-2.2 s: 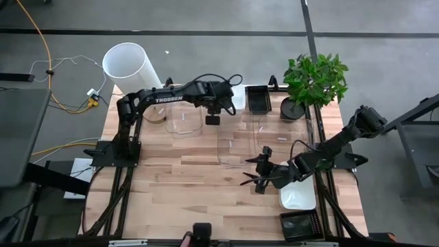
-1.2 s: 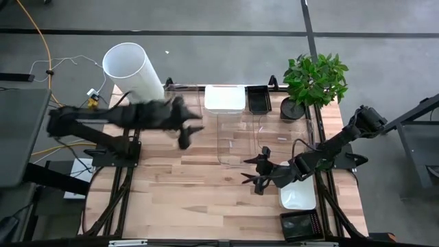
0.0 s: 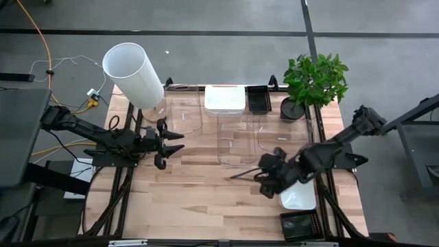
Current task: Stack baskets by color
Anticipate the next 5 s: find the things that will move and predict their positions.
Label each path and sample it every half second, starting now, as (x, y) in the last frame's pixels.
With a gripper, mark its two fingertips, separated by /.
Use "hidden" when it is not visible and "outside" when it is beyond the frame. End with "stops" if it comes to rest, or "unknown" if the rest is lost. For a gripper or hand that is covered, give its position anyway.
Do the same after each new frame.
white plastic basket: (297, 186) (297, 186) (294, 183) (291, 179) (281, 173) (250, 154) (229, 133) (227, 113) (225, 93) (225, 86) (227, 88)
robot's right gripper: (256, 178)/(261, 168) (277, 187)/(285, 182) (273, 187)/(281, 183) (275, 183)/(275, 183) (266, 185)/(266, 185) (241, 192)/(241, 192) (226, 130)/(226, 130) (234, 104)/(234, 104) (226, 105)/(226, 105) stops

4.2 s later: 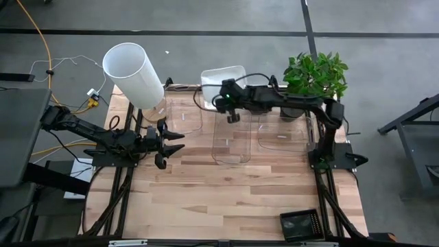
white plastic basket: (224, 85) (226, 87) (228, 89) (229, 90) (229, 92) (230, 93) (230, 93) (230, 93) (223, 93) stops
robot's right gripper: (221, 101)/(221, 101) (224, 102)/(224, 102) (224, 104)/(224, 104) (228, 105)/(228, 104) (227, 108)/(227, 101) (236, 105)/(236, 100) (253, 104)/(253, 104) (250, 97)/(250, 97) (243, 103)/(243, 103) (241, 101)/(241, 101) (240, 99)/(240, 99)

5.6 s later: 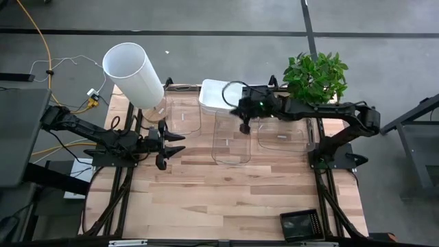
clear plastic basket: (182, 111) (182, 111) (182, 112) (182, 115) (181, 120) (178, 134) (177, 141) (177, 145) stops
robot's left gripper: (185, 139)/(185, 147) (185, 138)/(185, 146) (180, 130)/(184, 136) (183, 126)/(183, 126) (186, 131)/(186, 131) (181, 151)/(181, 151) (177, 167)/(177, 167) (185, 146)/(185, 146) (188, 155)/(188, 155) (185, 165)/(185, 165) (182, 169)/(182, 169)
robot's right gripper: (229, 114)/(229, 114) (240, 140)/(240, 140) (240, 143)/(240, 143) (240, 142)/(240, 142) (241, 144)/(241, 144) (241, 144)/(241, 144) (240, 144)/(240, 144) (244, 139)/(244, 139) (245, 141)/(248, 138) stops

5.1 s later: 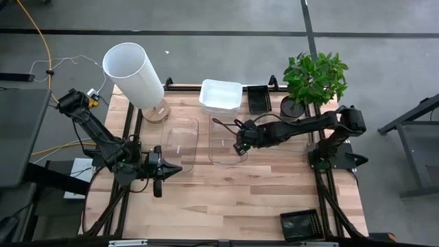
clear plastic basket: (228, 138) (230, 144) (231, 148) (233, 148) (235, 149) (232, 161) (225, 163) (226, 163) (226, 163) (228, 161) (221, 150)
robot's left gripper: (182, 169)/(182, 169) (181, 168)/(181, 168) (173, 159)/(173, 159) (170, 156)/(170, 156) stops
robot's right gripper: (242, 142)/(249, 138) (243, 140)/(245, 139) (241, 137)/(241, 137) (243, 133)/(243, 133) (239, 136)/(239, 136) (241, 151)/(241, 151) (239, 155)/(239, 155) (237, 159)/(242, 153) (239, 162)/(243, 157) (246, 153)/(247, 153) (230, 144)/(230, 144)

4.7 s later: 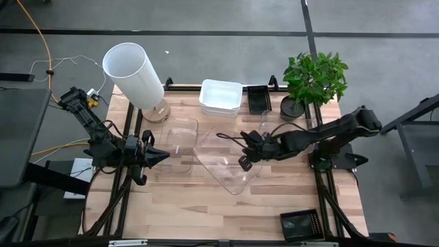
clear plastic basket: (176, 145) (176, 145) (176, 145) (176, 145) (176, 145) (179, 146) (194, 150) (213, 151) (219, 152) stops
clear plastic basket: (228, 159) (217, 144) (226, 137) (227, 137) (228, 138) (228, 137) (229, 128) (229, 127) (222, 135) (219, 147) (222, 149)
robot's left gripper: (170, 155)/(170, 155) (168, 143)/(168, 143) (168, 145)/(168, 145) (150, 140)/(150, 140) (156, 139)/(156, 139) (155, 143)/(155, 143) (174, 153)/(174, 153) (199, 157)/(199, 157) (188, 155)/(188, 155) (182, 152)/(182, 152) (182, 152)/(182, 152)
robot's right gripper: (242, 150)/(242, 150) (229, 138)/(229, 138) (240, 125)/(240, 125) (242, 125)/(242, 125) (242, 127)/(242, 127) (242, 127)/(242, 127) (246, 120)/(246, 120) (245, 122)/(245, 122) (238, 131)/(238, 131) (236, 140)/(236, 140) (238, 143)/(238, 143)

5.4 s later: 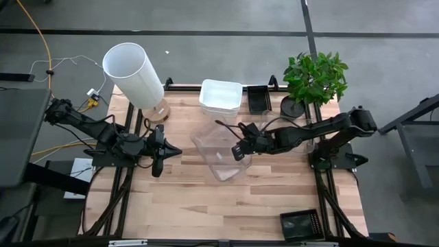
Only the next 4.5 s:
clear plastic basket: (285, 132) (285, 132) (285, 132) (285, 132) (285, 132) (282, 140) (281, 137) (256, 132) (240, 134) (238, 137)
robot's right gripper: (236, 144)/(239, 142) (241, 144)/(245, 136) (273, 151)/(278, 142) (281, 150)/(285, 142) (282, 152)/(283, 149) (280, 158)/(280, 158) (275, 158)/(275, 158) (242, 152)/(242, 152) (217, 149)/(217, 149) (222, 153)/(222, 153)

